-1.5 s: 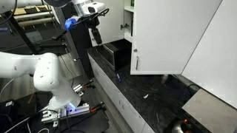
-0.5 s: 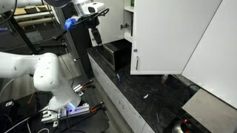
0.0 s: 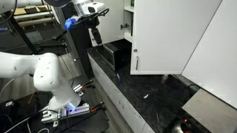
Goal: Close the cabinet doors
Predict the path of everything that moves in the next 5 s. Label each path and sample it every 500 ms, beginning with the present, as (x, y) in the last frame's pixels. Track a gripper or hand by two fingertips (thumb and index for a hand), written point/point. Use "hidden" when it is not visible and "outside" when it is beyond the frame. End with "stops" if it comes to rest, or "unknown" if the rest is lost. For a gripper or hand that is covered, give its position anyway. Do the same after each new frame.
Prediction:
white cabinet door: (168, 34) (169, 34) (170, 34) (171, 35) (172, 35) stops
white cabinet door: (107, 21) (107, 21) (108, 21) (109, 21) (111, 21) stops
human hand on the right: outside outside outside (6, 100)/(10, 99) (6, 100)/(13, 99) (6, 100)/(15, 99) (5, 100)/(13, 99) (6, 100)/(12, 99) (15, 89)/(14, 92) (22, 87)/(20, 92) (29, 87)/(28, 91)

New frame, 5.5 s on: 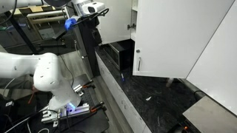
white cabinet door: (173, 35) (174, 36) (175, 36) (177, 37) (188, 40) (191, 41) (190, 40) (188, 39) (183, 38) stops
white cabinet door: (113, 21) (114, 21) (114, 21) (115, 21) (121, 22) (122, 22) (121, 22) (120, 22) (116, 21) stops
human hand on the right: (36, 88)/(36, 91) outside outside outside outside outside outside outside outside (31, 79)/(34, 83) (26, 89)/(29, 93)

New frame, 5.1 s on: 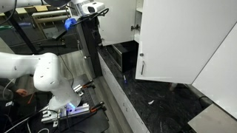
human hand on the right: (25, 92)/(27, 95) (25, 92)/(27, 95) (25, 92)/(27, 95) (25, 92)/(27, 95) (25, 91)/(27, 95) (25, 91)/(27, 94) (25, 91)/(27, 93) (23, 90)/(27, 92) (20, 91)/(24, 89) (19, 91)/(24, 88) (19, 90)/(23, 87)
gripper: (103, 49)/(100, 43) (107, 46)/(104, 41) (117, 38)/(115, 35) (120, 37)/(120, 36) (121, 39)/(122, 37) (128, 42)/(130, 39) (135, 44)/(136, 41) (138, 42)/(139, 39) (141, 40)/(140, 37) (143, 39)/(141, 36) (142, 38)/(140, 35)

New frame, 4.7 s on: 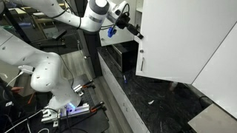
white cabinet door: (184, 37) (184, 36) (185, 36) (187, 35) (188, 34) (190, 34) (191, 34) (192, 34) stops
human hand on the left: outside (1, 67)/(3, 66) (1, 62)/(3, 58) (3, 61)/(6, 57) (6, 61)/(9, 57) (6, 62)/(8, 58) outside outside outside (16, 60)/(20, 57) outside
gripper: (142, 38)/(140, 35) (143, 39)/(140, 36) (147, 39)/(143, 36) (149, 39)/(144, 37) (149, 38)/(144, 36) (150, 38)/(144, 37) (152, 38)/(146, 37) (156, 39)/(150, 38) (157, 39)/(151, 38) (159, 38)/(152, 37) (156, 40)/(150, 41)

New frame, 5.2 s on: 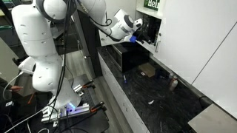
gripper: (150, 44)/(144, 43) (134, 46)/(127, 44) (118, 39)/(112, 36) (107, 33)/(100, 30) (98, 27)/(90, 24) (96, 28)/(88, 24) (96, 28)/(88, 25) (98, 28)/(90, 25) (99, 29)/(92, 26) (99, 28)/(92, 25) (98, 25)/(91, 22)

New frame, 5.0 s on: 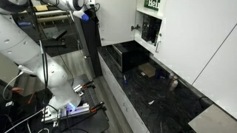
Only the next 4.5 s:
gripper: (98, 25)/(91, 22) (98, 24)/(92, 21) (99, 23)/(93, 21) (101, 23)/(95, 21) (101, 23)/(95, 21) (102, 22)/(97, 21) (104, 22)/(100, 22) (106, 24)/(102, 24) (107, 24)/(103, 24) (108, 25)/(105, 26)

